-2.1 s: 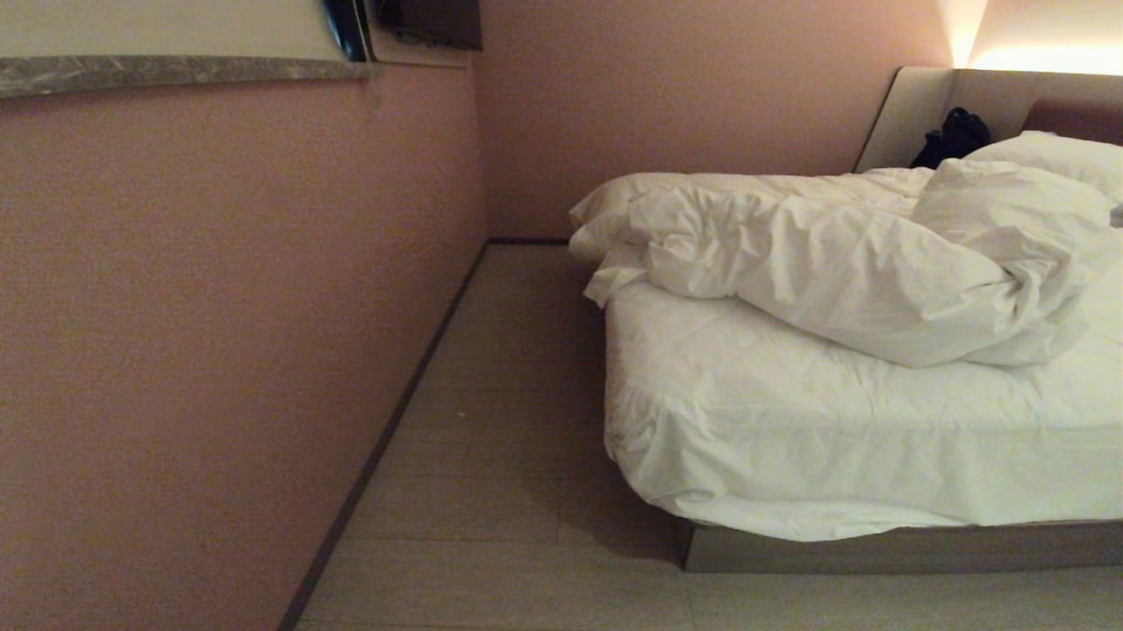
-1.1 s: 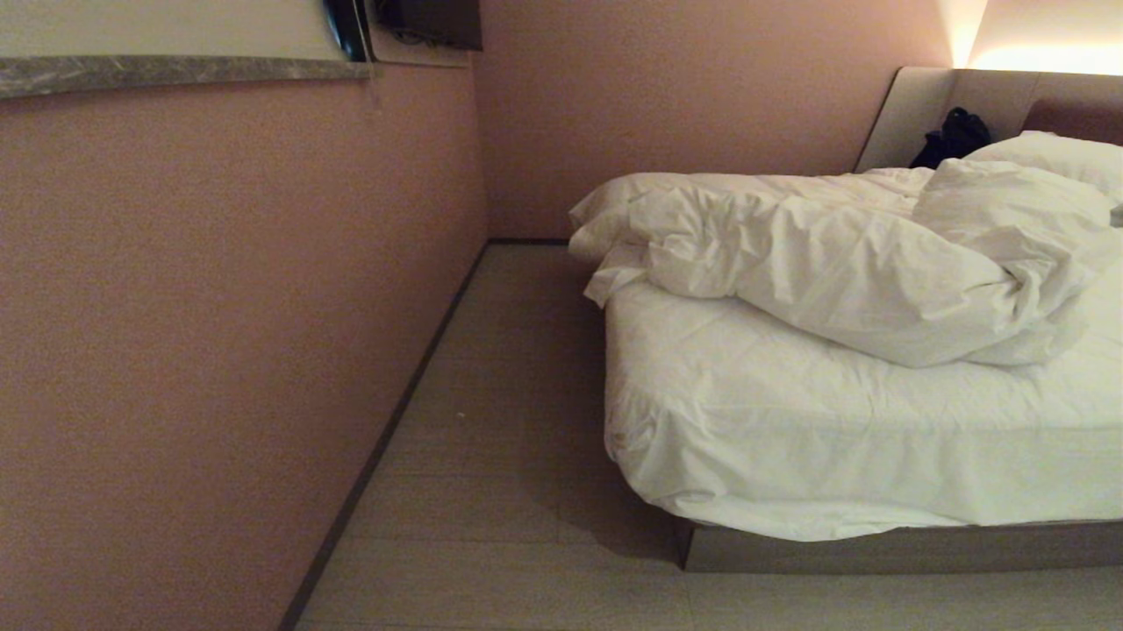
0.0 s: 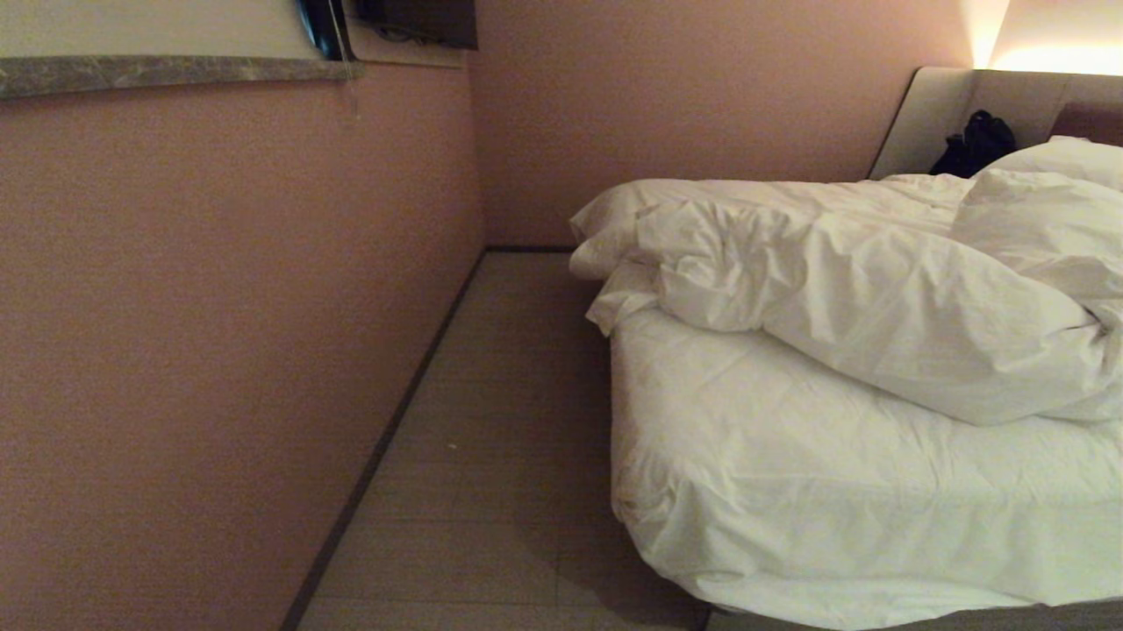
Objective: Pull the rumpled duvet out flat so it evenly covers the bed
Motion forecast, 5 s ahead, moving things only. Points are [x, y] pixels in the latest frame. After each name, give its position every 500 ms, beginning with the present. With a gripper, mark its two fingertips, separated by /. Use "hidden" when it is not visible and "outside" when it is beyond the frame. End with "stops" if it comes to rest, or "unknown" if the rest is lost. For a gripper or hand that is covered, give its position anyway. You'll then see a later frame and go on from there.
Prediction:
white duvet: [888, 280] [894, 294] [896, 299] [897, 302] [875, 307] [850, 313] [816, 315] [772, 315] [727, 314] [681, 312] [633, 312]

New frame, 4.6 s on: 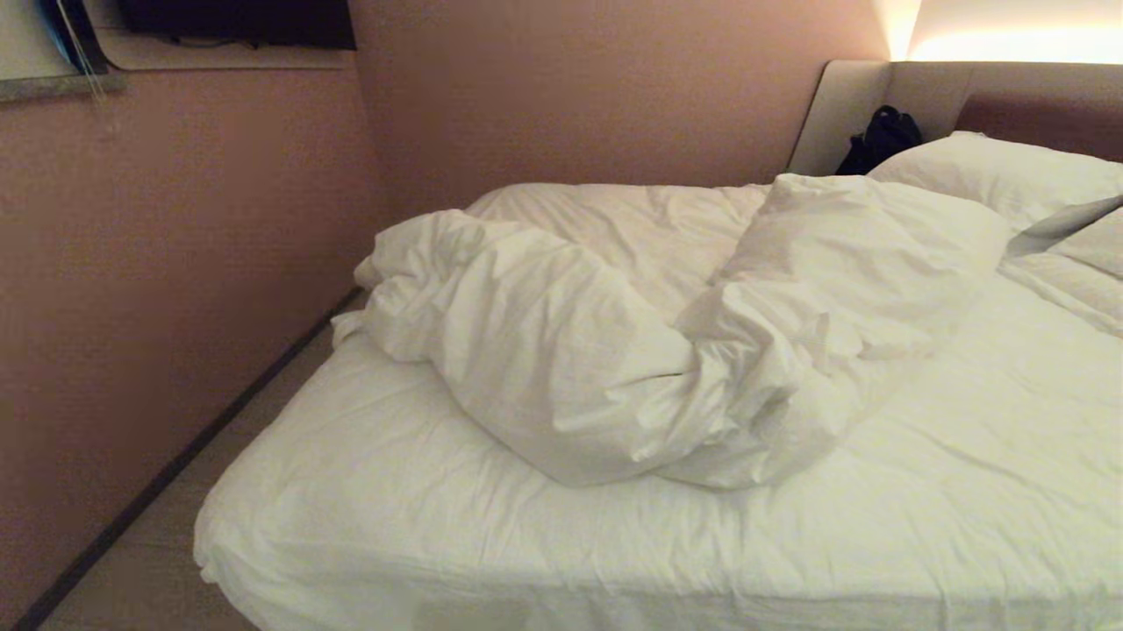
white duvet: [672, 312] [623, 312] [577, 312] [532, 312] [496, 312] stops
robot's left gripper: outside outside outside outside outside outside outside outside outside/[0, 567] [192, 362]/[195, 360] [273, 364]/[275, 362]

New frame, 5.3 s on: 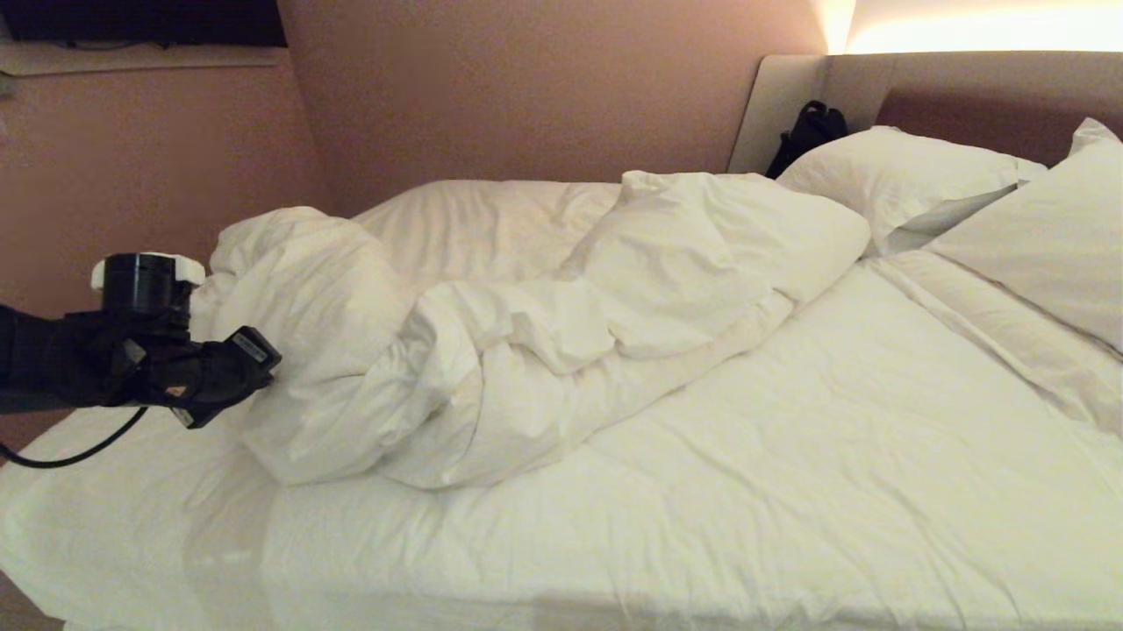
white duvet: [504, 310] [504, 310] [505, 310] [507, 310] [507, 310] [507, 310] [506, 310] [499, 312] [469, 321] [445, 324] [440, 330]
robot's left gripper: [272, 377]/[275, 374] [269, 378]/[307, 350] [266, 395]/[315, 355] [282, 409]/[332, 366] [305, 411]/[344, 371] [338, 390]/[339, 388] [334, 384]/[335, 383] [257, 355]/[259, 354] [130, 324]/[131, 322] [67, 257]/[68, 255] [93, 285]/[95, 283]

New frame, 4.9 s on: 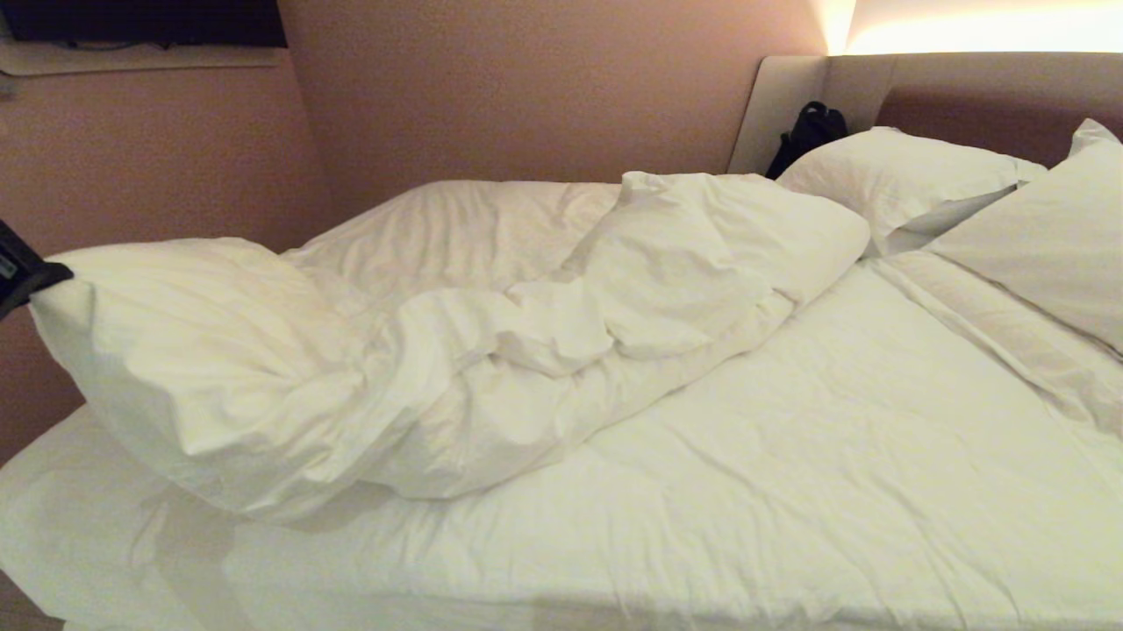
white duvet: [440, 328] [440, 334] [424, 350] [409, 364] [401, 371] stops
robot's left gripper: [78, 272]/[80, 270] [98, 293]/[100, 291] [67, 395]/[92, 374] [52, 499]/[128, 437] outside outside outside outside/[1, 389] outside outside outside

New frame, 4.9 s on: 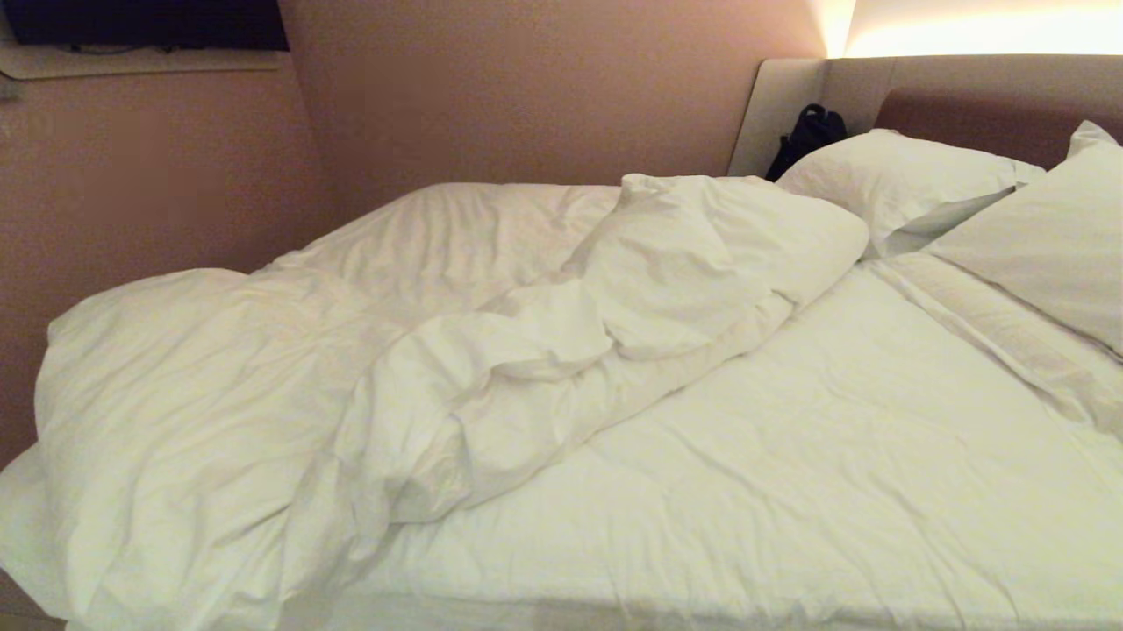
robot's right gripper: outside outside outside outside outside outside outside outside outside [1043, 517]/[1043, 517] [830, 390]/[831, 390]

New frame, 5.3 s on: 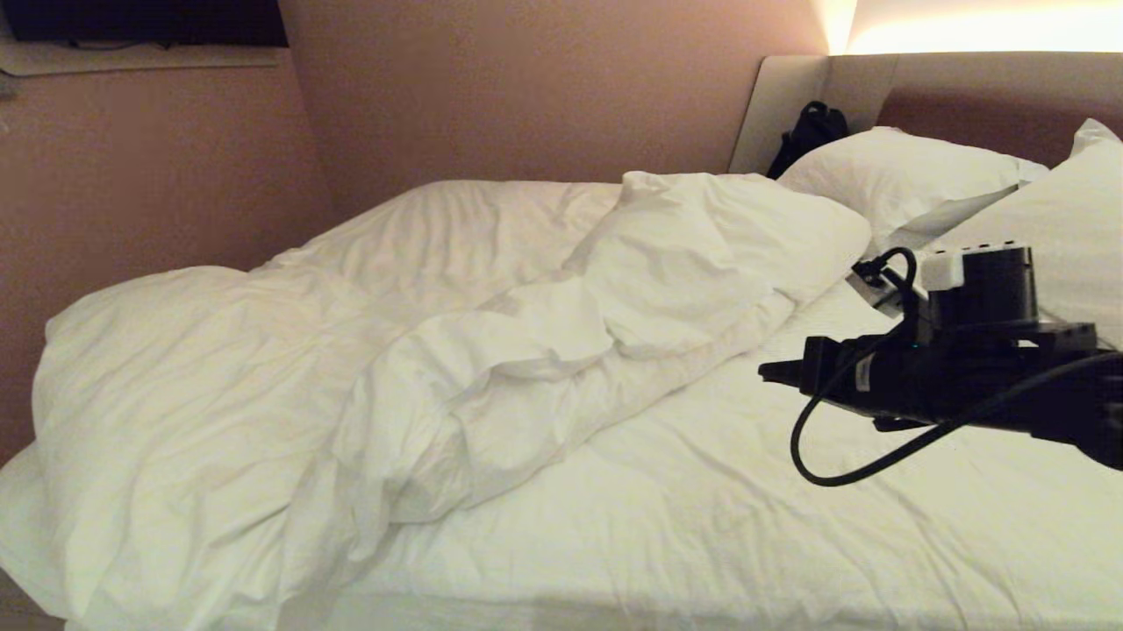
robot's right gripper: [762, 373]/[762, 373] [700, 370]/[701, 370] [652, 373]/[652, 373] [626, 361]/[626, 361] [581, 389]/[582, 389] [555, 381]/[555, 380] [511, 381]/[541, 358] [497, 362]/[546, 322] [505, 360]/[557, 317] [532, 349]/[561, 327] [553, 337]/[553, 337]

